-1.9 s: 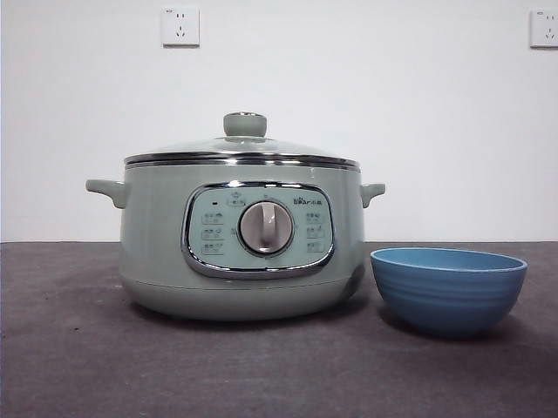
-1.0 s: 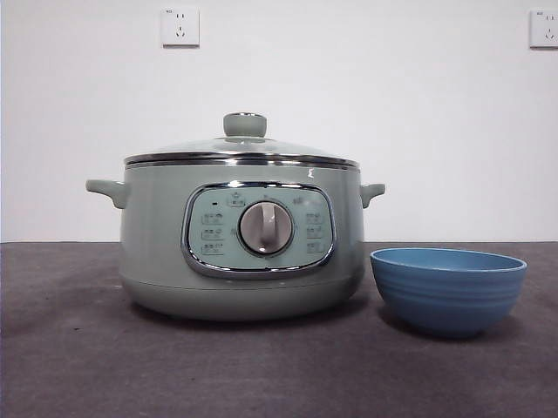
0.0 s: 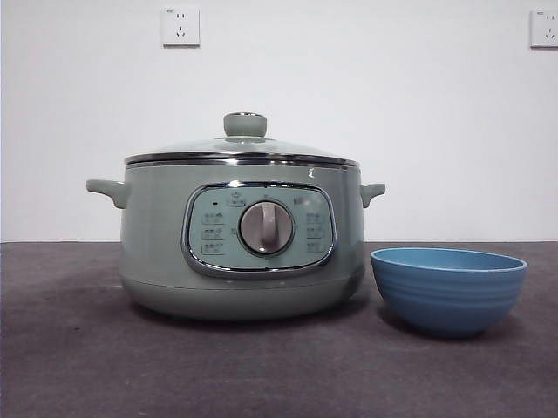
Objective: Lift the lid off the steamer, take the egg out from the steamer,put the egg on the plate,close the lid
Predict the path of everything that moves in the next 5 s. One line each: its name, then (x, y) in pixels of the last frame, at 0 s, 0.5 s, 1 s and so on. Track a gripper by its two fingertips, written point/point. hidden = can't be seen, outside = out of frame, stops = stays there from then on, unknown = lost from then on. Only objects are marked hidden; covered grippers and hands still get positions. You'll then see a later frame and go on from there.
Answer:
glass lid with green knob: (242, 147) (242, 147) (242, 147) (242, 147) (242, 147) (242, 147) (242, 147) (237, 135) (218, 81) hidden hidden
left gripper: outside outside outside (167, 18)/(214, 0) (209, 86)/(262, 65) (223, 133)/(278, 125) (234, 136)/(269, 134) (228, 121)/(265, 119) (204, 55)/(246, 53) outside outside
right gripper: outside outside outside outside outside outside outside outside outside (384, 0)/(432, 42) (247, 78)/(314, 113)

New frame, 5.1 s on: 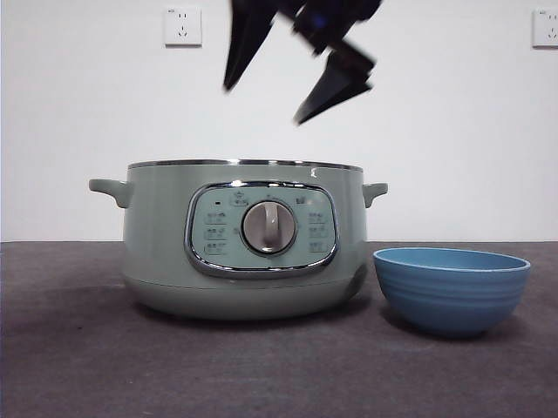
glass lid with green knob: hidden hidden hidden hidden hidden hidden hidden hidden hidden (138, 7) (208, 86)
brown egg: hidden hidden hidden hidden (352, 49) (430, 159) hidden hidden hidden hidden hidden
blue ribbed bowl: (449, 290) (449, 290) (449, 290) (449, 290) (449, 290) (449, 290) (455, 289) (456, 287) (439, 290) stops
right gripper: (227, 90)/(296, 123) (200, 200)/(273, 218) (216, 228)/(262, 236) (226, 190)/(266, 200) (317, 52)/(361, 69) (392, 165)/(443, 176) (412, 262)/(460, 269) (400, 292)/(449, 302) (381, 240)/(430, 252) (436, 54)/(484, 87) outside

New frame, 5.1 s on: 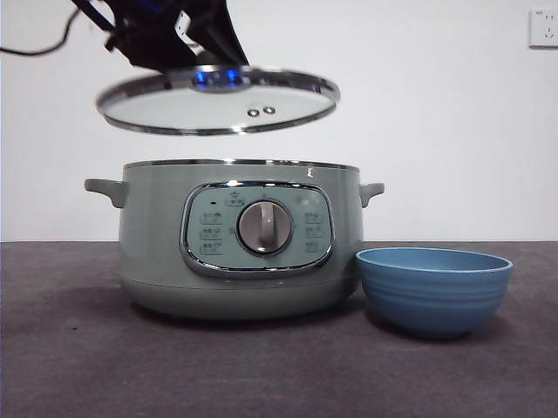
glass lid with green knob: (218, 98) (231, 136) (242, 146) stops
left gripper: (201, 69)/(247, 66) (218, 118)/(260, 115) (228, 134)/(272, 133) (224, 135)/(269, 135) (211, 108)/(263, 100) (190, 64)/(255, 44) outside outside outside outside outside

